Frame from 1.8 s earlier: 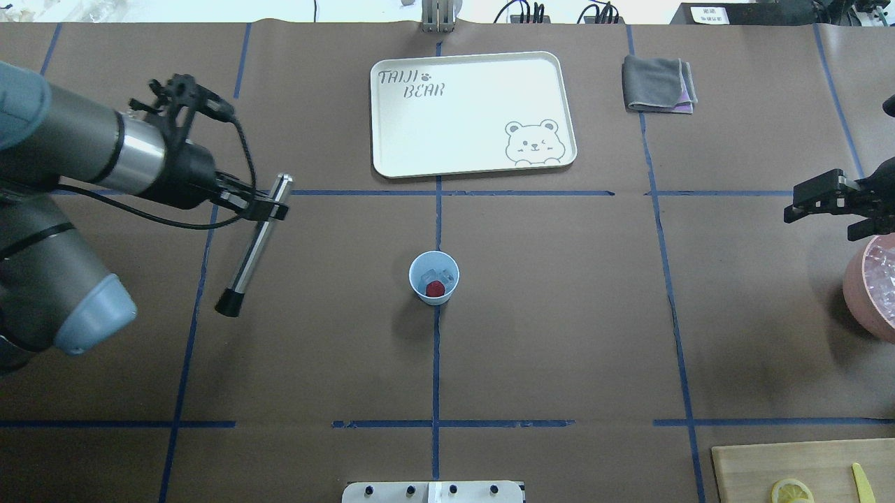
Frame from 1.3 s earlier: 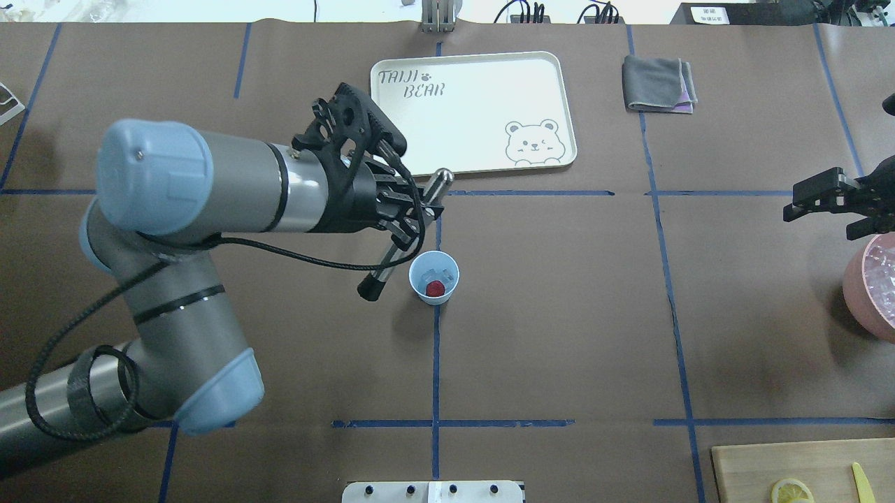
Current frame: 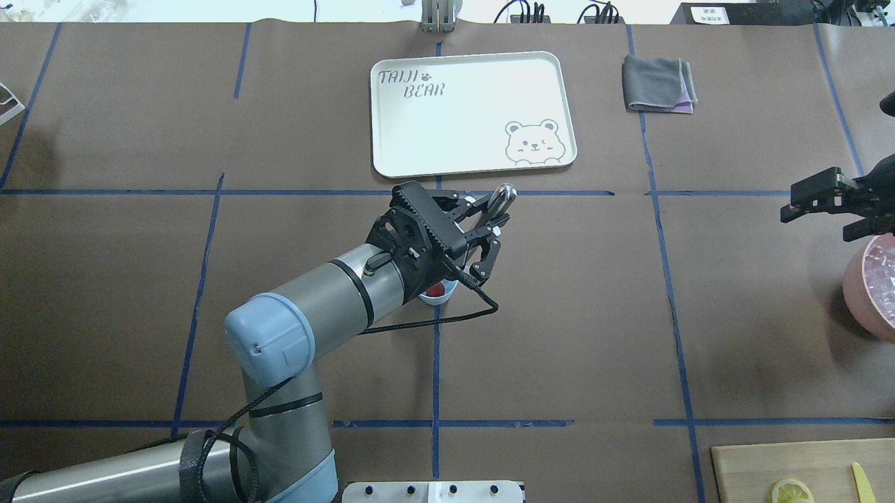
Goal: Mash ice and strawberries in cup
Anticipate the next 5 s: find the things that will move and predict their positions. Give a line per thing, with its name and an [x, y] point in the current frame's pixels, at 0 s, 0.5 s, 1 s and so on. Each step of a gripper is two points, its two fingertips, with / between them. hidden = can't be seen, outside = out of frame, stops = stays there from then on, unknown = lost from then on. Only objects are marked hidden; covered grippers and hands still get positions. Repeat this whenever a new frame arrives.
steel muddler with black tip: [468, 242] [460, 244] [458, 249] [462, 256] [429, 247] [375, 227] [316, 212] [194, 229] [74, 240] [26, 266] [26, 274]
robot's left gripper: [493, 204]/[506, 220] [480, 205]/[492, 221] [473, 224]/[484, 239] [465, 237]/[476, 252] [494, 219]/[506, 236] [446, 182]/[460, 199] [341, 173]/[356, 186] [206, 188]/[222, 196] [80, 195]/[98, 199] [30, 226]/[49, 228] [27, 238]/[44, 239]

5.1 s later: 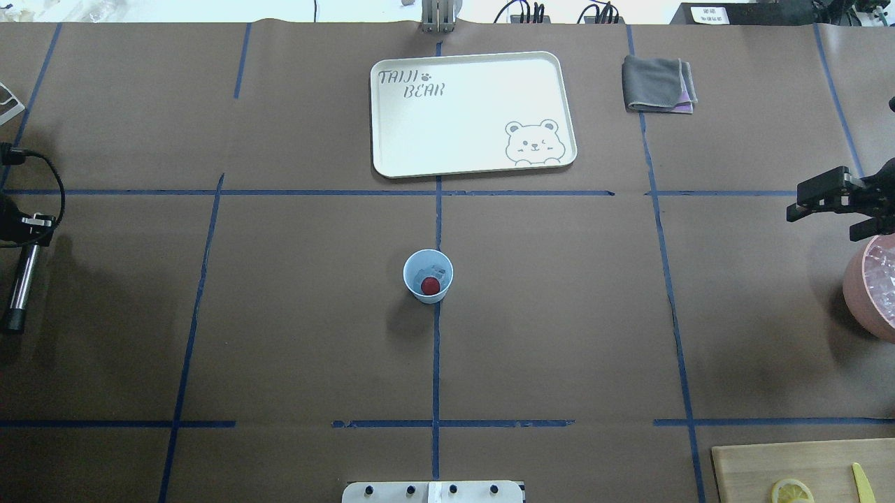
robot's left gripper: [28, 238]/[45, 239] [35, 238]/[52, 239] [33, 239]/[53, 241] [11, 234]/[65, 240] outside/[7, 213] outside outside outside outside outside outside
robot's right gripper: [789, 217]/[848, 234] [789, 216]/[848, 234] [789, 216]/[848, 234] [791, 215]/[850, 233] [858, 201]/outside outside outside outside outside stops

